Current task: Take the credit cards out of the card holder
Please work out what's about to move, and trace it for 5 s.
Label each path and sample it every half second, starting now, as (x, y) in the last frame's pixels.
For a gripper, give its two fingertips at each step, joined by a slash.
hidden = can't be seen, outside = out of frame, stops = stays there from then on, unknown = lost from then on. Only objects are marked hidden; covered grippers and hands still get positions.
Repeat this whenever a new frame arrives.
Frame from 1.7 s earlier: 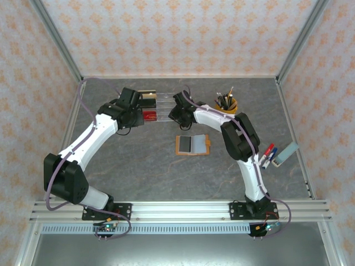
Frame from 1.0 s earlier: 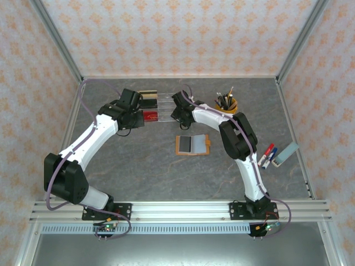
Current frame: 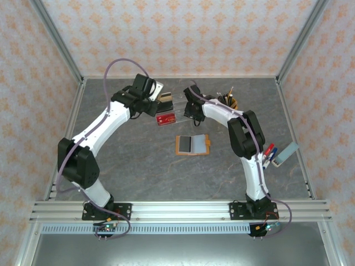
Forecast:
robot's left gripper: (154, 105)/(154, 105) (158, 92)/(158, 92) (160, 96)/(160, 96) (157, 98)/(157, 98) (155, 101)/(155, 101) (154, 105)/(154, 105) (151, 102)/(151, 102) (150, 100)/(150, 100) (149, 101)/(150, 102) (148, 97)/(151, 100) (143, 86)/(154, 91)
robot's right gripper: (189, 114)/(195, 116) (186, 114)/(197, 117) (187, 114)/(199, 119) (189, 116)/(201, 121) (189, 117)/(201, 123) (189, 117)/(201, 123) (190, 118)/(201, 124) (190, 118)/(201, 124) (189, 118)/(200, 124) (189, 118)/(200, 124) (187, 124)/(198, 128)

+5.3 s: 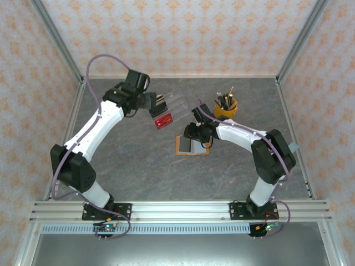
robot's left gripper: (137, 98)/(151, 99) (147, 129)/(161, 127) (171, 142)/(176, 140) (179, 142)/(180, 141) stops
robot's right gripper: (187, 135)/(195, 138) (187, 139)/(192, 141) (189, 140)/(193, 142) (190, 141)/(193, 142) stops

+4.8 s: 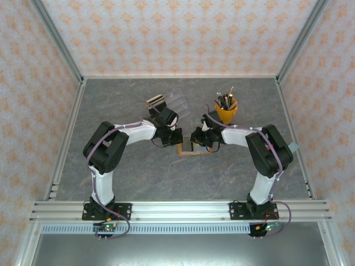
black credit card: (187, 144) (187, 144) (189, 145) (188, 145) (188, 145) (189, 144) (189, 144) (189, 144) (192, 143) (195, 136) (195, 128)
robot's left gripper: (182, 143)/(182, 143) (180, 143)/(183, 142) (180, 143)/(182, 143) (181, 140)/(181, 140) (182, 143)/(182, 143) (181, 143)/(181, 143) (181, 143)/(181, 143) (181, 143)/(181, 143) (181, 143)/(181, 143) (177, 141)/(180, 140) (178, 132)/(188, 126)
robot's right gripper: (191, 141)/(193, 142) (194, 141)/(194, 141) (197, 142)/(198, 142) (195, 142)/(199, 144) (192, 144)/(196, 145) (196, 140)/(200, 141) (193, 143)/(197, 144) (192, 143)/(195, 145) (194, 142)/(195, 143) (202, 137)/(202, 138) (199, 126)/(199, 126)

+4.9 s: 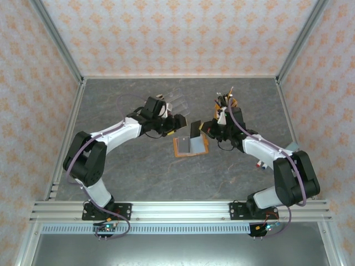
black credit card: (195, 129) (192, 123) (187, 117) (168, 113) (160, 111) stops
robot's left gripper: (176, 130)/(186, 125) (187, 127)/(193, 119) (189, 120)/(189, 120) (165, 105)/(165, 105) (159, 105)/(159, 105) (158, 105)/(158, 105) (157, 107)/(157, 107) (155, 106)/(156, 108) (154, 106)/(156, 109) (152, 96)/(160, 102) (129, 107)/(151, 108)
robot's right gripper: (201, 128)/(201, 128) (196, 119)/(196, 119) (197, 119)/(199, 122) (201, 120)/(213, 129) (201, 120)/(214, 130) (201, 121)/(214, 130) (201, 121)/(213, 131) (201, 122)/(213, 131) (201, 122)/(213, 131) (193, 128)/(205, 134) (183, 142)/(195, 143)

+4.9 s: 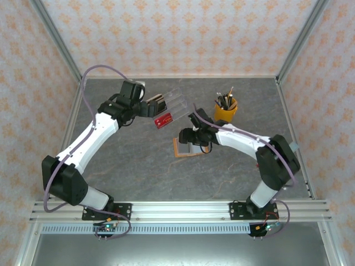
robot's left gripper: (132, 104)/(153, 106) (133, 114)/(153, 110) (157, 138)/(171, 131) (177, 142)/(182, 138) (178, 138)/(183, 134) (176, 142)/(182, 139) (178, 141)/(182, 139) (179, 138)/(184, 135) (178, 142)/(184, 139) (181, 141)/(186, 138) (186, 141)/(189, 140)
robot's right gripper: (183, 139)/(195, 141) (188, 147)/(199, 147) (191, 147)/(197, 147) stops

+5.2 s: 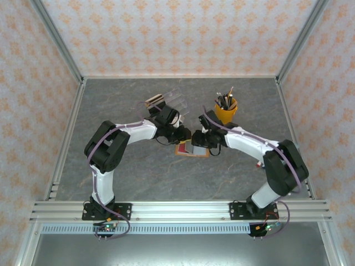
robot's left gripper: (188, 141)/(192, 139) (199, 141)/(204, 137) (193, 137)/(197, 134) (191, 141)/(195, 138) (190, 144)/(195, 141) (192, 143)/(196, 141) (192, 143)/(196, 142) (188, 143)/(192, 143) (189, 140)/(194, 139) (191, 146)/(195, 145) (192, 146)/(196, 145)
robot's right gripper: (194, 142)/(200, 143) (212, 132)/(219, 133) (206, 139)/(210, 141) (203, 147)/(205, 148) stops

